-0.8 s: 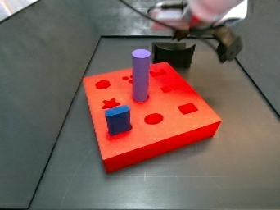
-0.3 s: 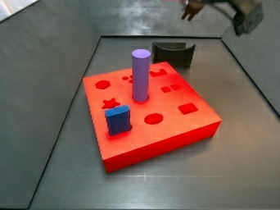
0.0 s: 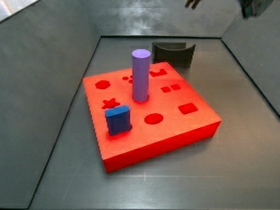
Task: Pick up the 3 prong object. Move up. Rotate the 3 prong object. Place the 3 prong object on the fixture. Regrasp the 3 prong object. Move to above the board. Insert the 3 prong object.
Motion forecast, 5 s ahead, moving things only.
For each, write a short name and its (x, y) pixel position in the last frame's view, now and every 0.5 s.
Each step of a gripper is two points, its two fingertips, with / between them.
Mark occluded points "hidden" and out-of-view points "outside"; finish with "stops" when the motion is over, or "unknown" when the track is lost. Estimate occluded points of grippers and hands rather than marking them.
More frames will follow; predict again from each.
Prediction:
brown three-prong object: (195, 0) hidden hidden hidden hidden (138, 6) (134, 17) (130, 30) (129, 42) (128, 55) (134, 62)
gripper: outside outside outside outside outside outside (146, 23)/(127, 19) (137, 42)/(120, 38) (134, 58)/(119, 54) (137, 57)/(122, 52) (145, 68)/(130, 64)

